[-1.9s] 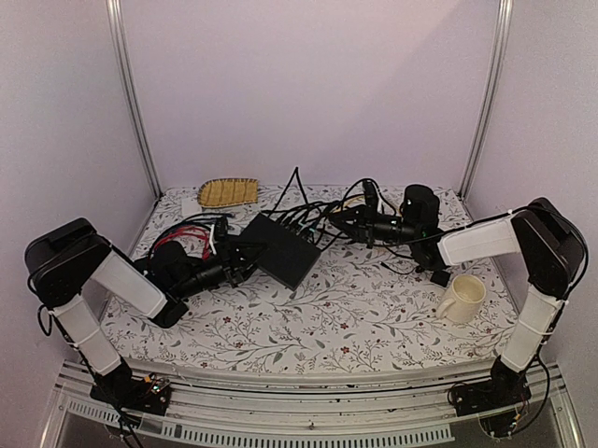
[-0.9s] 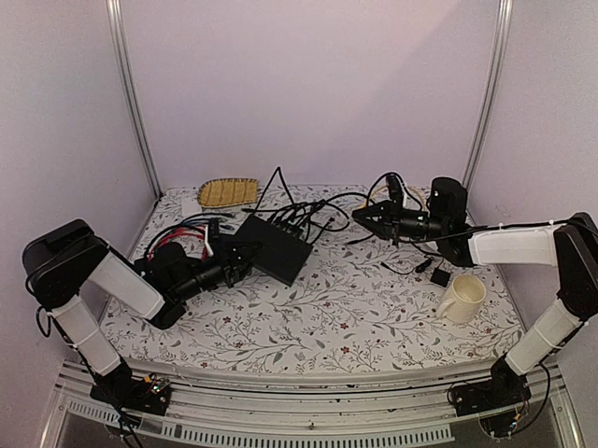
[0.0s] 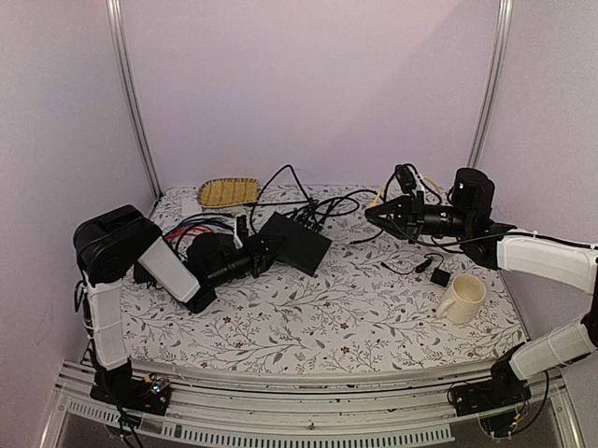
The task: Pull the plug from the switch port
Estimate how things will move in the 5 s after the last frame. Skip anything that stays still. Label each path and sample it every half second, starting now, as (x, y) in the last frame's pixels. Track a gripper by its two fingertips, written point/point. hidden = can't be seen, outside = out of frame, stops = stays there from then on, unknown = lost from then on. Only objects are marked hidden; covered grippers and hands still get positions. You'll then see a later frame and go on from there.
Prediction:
black network switch: (292, 243) (285, 247) (283, 251) (282, 254) (282, 254) (283, 252) (283, 251) (286, 245) (296, 238) (302, 236) (305, 236)
yellow ethernet cable: (409, 185) (420, 157) (397, 186) (380, 206) (369, 211) (367, 211) (365, 211) (365, 210) (367, 212) (372, 214) (377, 217)
black ethernet cable: (329, 207) (326, 212) (326, 217) (327, 220) (327, 220) (328, 221) (329, 221) (332, 219) (338, 214) (345, 214) (351, 215)
black ethernet cable: (363, 203) (368, 219) (371, 226) (372, 230) (372, 231) (374, 231) (376, 231) (377, 230) (382, 225) (387, 226) (391, 228)
robot's left gripper: (284, 244)/(285, 238) (277, 249)/(278, 244) (275, 255)/(276, 250) (273, 255)/(275, 250) (271, 253)/(273, 249) (269, 256)/(270, 251) (273, 252)/(274, 247) (276, 245)/(278, 240) (288, 238)/(289, 233) (295, 236)/(295, 230) (298, 237)/(298, 231)
robot's right gripper: (366, 214)/(366, 216) (376, 180)/(376, 182) (353, 183)/(353, 185) (356, 202)/(358, 212) (363, 210)/(369, 227) (379, 204)/(388, 221) (362, 188)/(386, 198) (386, 202)/(403, 202) (356, 241)/(364, 248) (345, 246)/(349, 257) (337, 241)/(339, 253)

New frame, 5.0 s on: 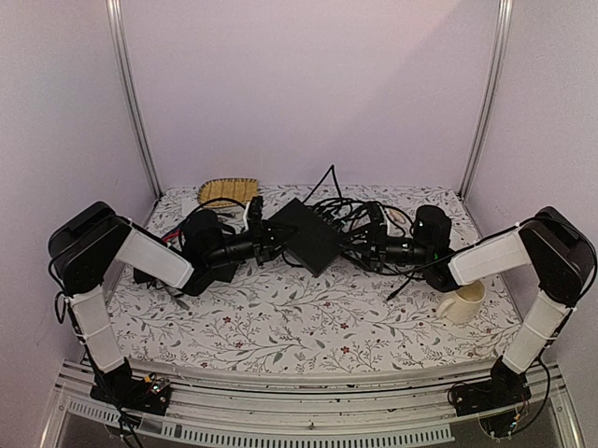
yellow ethernet cable: (377, 217) (382, 218) (382, 218) (382, 218) (382, 218) (382, 218) (382, 218) (382, 218) (382, 221) (383, 224) (385, 228)
black ethernet cable: (392, 229) (395, 232) (396, 232) (394, 229) (394, 229) (393, 229) (393, 229) (393, 230) (395, 236) (396, 239) (397, 241)
robot's right gripper: (336, 241)/(338, 253) (331, 238)/(331, 243) (331, 238)/(330, 243) (327, 231)/(326, 237) (324, 231)/(324, 237) (324, 232)/(325, 237) (323, 234)/(324, 239) (321, 235)/(322, 241) (323, 237)/(324, 243) (326, 259)/(330, 267) (341, 249)/(346, 256)

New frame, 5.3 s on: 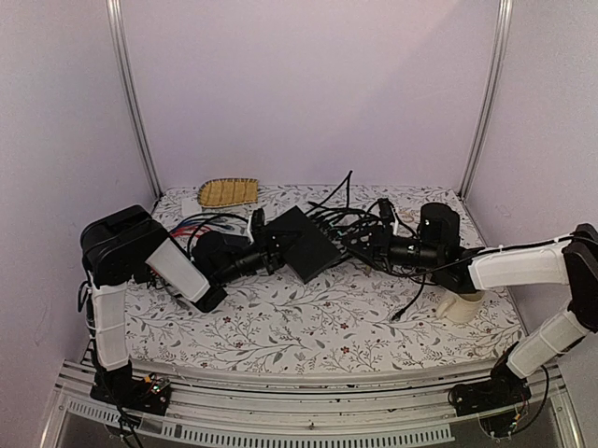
robot's right gripper: (342, 241)/(347, 249) (337, 237)/(342, 246) (335, 238)/(340, 247) (334, 236)/(337, 244) (334, 237)/(336, 244) (334, 238)/(336, 244) (334, 239)/(336, 243) (335, 239)/(337, 242) (338, 238)/(340, 242) (340, 237)/(341, 241) (366, 219)/(367, 223)

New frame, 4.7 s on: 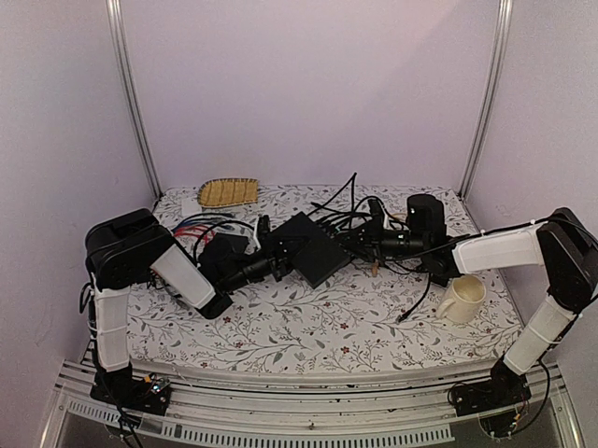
black network switch: (307, 249) (303, 249) (299, 250) (297, 247) (291, 256) (285, 261) (284, 260) (294, 245) (301, 245) stops
yellow ethernet cable: (386, 231) (391, 233) (392, 234) (393, 233) (394, 233) (395, 232) (396, 230) (398, 225) (398, 222) (392, 215) (392, 215)
black ethernet cable: (360, 226) (360, 225) (360, 225) (362, 218) (369, 222) (373, 227) (375, 230) (369, 228) (372, 240) (371, 248) (371, 248)
black ethernet cable: (400, 244) (398, 240) (396, 240) (393, 233) (390, 238) (388, 240) (386, 238) (390, 228) (396, 231) stops
robot's left gripper: (308, 244)/(307, 239) (302, 245)/(302, 239) (299, 246)/(298, 240) (296, 243)/(296, 237) (291, 250)/(291, 244) (285, 257)/(285, 251) (282, 256)/(282, 250) (293, 240)/(292, 234) (301, 241)/(301, 235) stops
robot's right gripper: (341, 238)/(343, 241) (369, 218)/(370, 221) (368, 219)/(370, 222) (375, 201)/(376, 204) (390, 194)/(392, 197) (406, 182)/(409, 185) (418, 189)/(421, 192) (435, 197)/(438, 200) (442, 226)/(445, 232) (443, 237)/(448, 251) (444, 237)/(449, 253)

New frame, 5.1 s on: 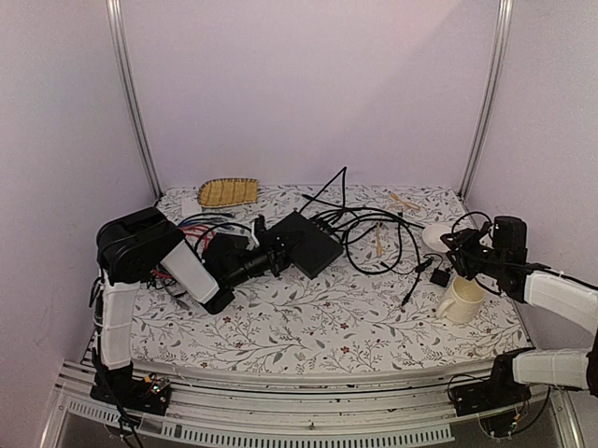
black ethernet cable: (397, 233) (401, 239) (404, 244) stops
robot's left gripper: (304, 240)/(303, 234) (306, 246)/(306, 240) (308, 249)/(308, 243) stops
robot's right gripper: (442, 236)/(447, 252) (401, 219)/(409, 230) (361, 239)/(367, 247) (350, 249)/(354, 257) (344, 252)/(347, 260) (338, 244)/(341, 253) (335, 242)/(338, 251) (333, 242)/(335, 248) (333, 241)/(334, 244) stops

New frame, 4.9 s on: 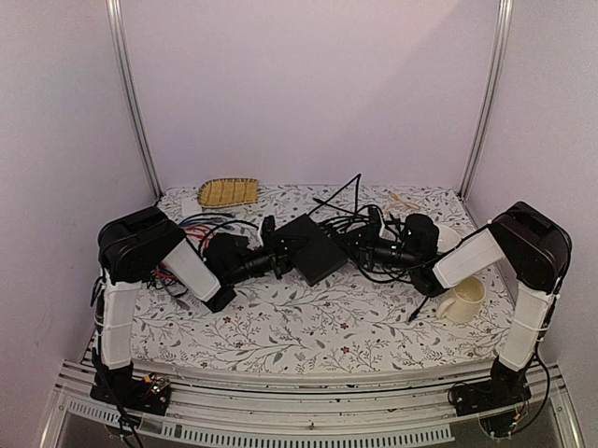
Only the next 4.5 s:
black ethernet cable: (406, 245) (410, 245) (415, 244) (423, 243) (439, 241) (454, 239) (453, 237) (446, 235) (443, 237) (440, 241)
robot's left gripper: (311, 247)/(311, 241) (311, 246)/(311, 240) (312, 246)/(311, 240) (311, 247)/(310, 241) (303, 250)/(302, 244) stops
robot's right gripper: (332, 241)/(333, 243) (336, 238)/(337, 240) (342, 235)/(342, 237) (353, 225)/(354, 227) (385, 198)/(385, 200) (402, 197)/(402, 199) (388, 199)/(389, 205) (390, 199)/(392, 211) (394, 197)/(398, 209) (362, 230)/(366, 239)

